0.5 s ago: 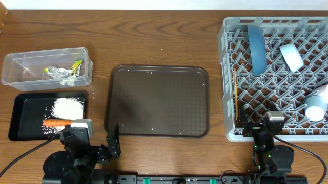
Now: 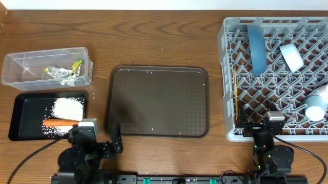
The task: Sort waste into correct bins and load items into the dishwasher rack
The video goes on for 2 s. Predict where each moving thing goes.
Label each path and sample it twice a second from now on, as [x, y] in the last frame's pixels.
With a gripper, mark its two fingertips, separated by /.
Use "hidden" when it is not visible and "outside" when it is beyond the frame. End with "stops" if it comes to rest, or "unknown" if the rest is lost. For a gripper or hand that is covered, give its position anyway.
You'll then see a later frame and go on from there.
robot's left gripper: [91, 124]/[119, 124] [96, 105]/[122, 105] stops

